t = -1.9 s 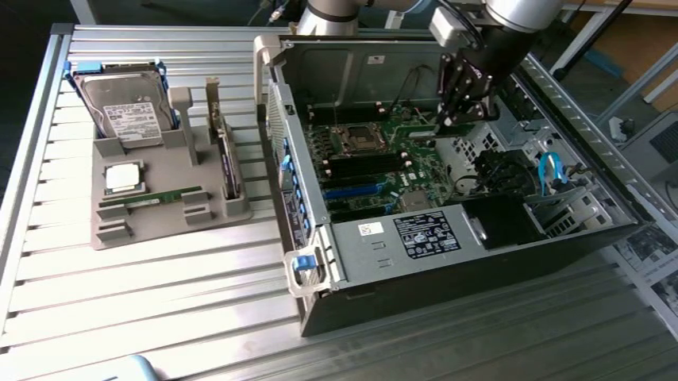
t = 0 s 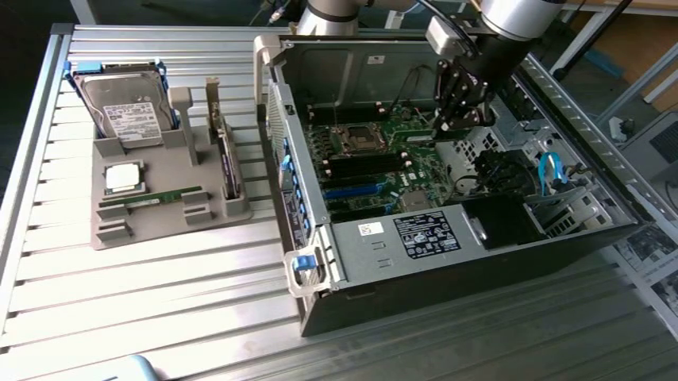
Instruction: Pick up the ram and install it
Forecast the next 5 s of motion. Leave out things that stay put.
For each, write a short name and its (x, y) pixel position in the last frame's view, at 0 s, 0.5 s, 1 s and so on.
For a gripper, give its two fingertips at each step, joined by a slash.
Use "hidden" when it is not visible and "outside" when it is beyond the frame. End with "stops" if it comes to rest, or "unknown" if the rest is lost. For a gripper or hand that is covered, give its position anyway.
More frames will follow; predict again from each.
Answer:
green RAM stick: (428, 138) (427, 139) (426, 140) (425, 142) (424, 143) (423, 144) (423, 145) stops

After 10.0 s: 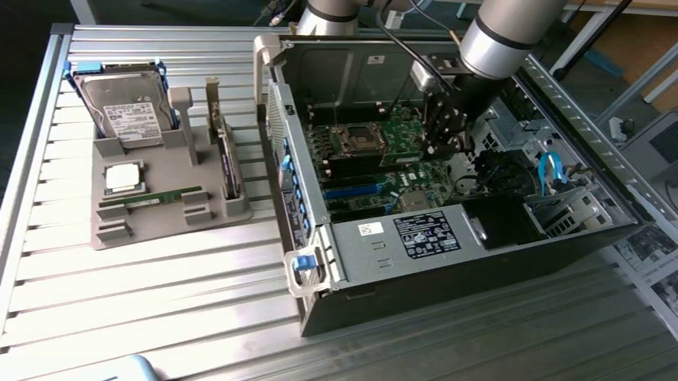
green RAM stick: (415, 160) (415, 160) (414, 161) (413, 162) (413, 162) (412, 163) (408, 164) (402, 165) (395, 165) (389, 166) (383, 166)
gripper: (427, 156)/(428, 158) (426, 157)/(427, 159) (426, 158)/(426, 160) (425, 159)/(426, 161) (425, 160)/(425, 162) (424, 161)/(425, 162) (421, 161)/(421, 163) (414, 162)/(415, 164) (409, 163)/(409, 164) (403, 164)/(403, 165) (397, 164)/(398, 166)

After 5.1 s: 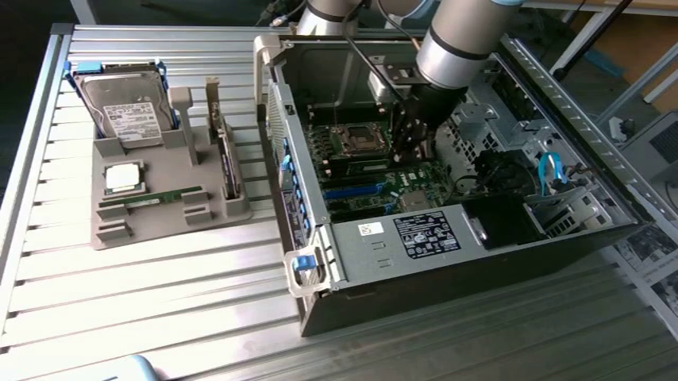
green RAM stick: (381, 166) (377, 165) (373, 164) (369, 162) stops
gripper: (395, 164)/(396, 166) (389, 164)/(389, 166) (386, 160)/(386, 162) (381, 160)/(382, 161) stops

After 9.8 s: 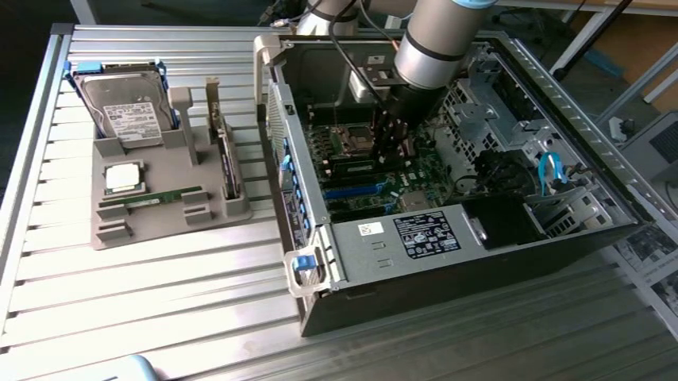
gripper: (377, 160)/(381, 168) (378, 160)/(381, 168) (379, 158)/(382, 166) (379, 156)/(383, 164) (380, 153)/(384, 161) (382, 151)/(383, 152) (384, 146)/(384, 147) (385, 144)/(386, 144) (393, 143)/(393, 143) (403, 142)/(403, 142) (412, 141)/(413, 141)

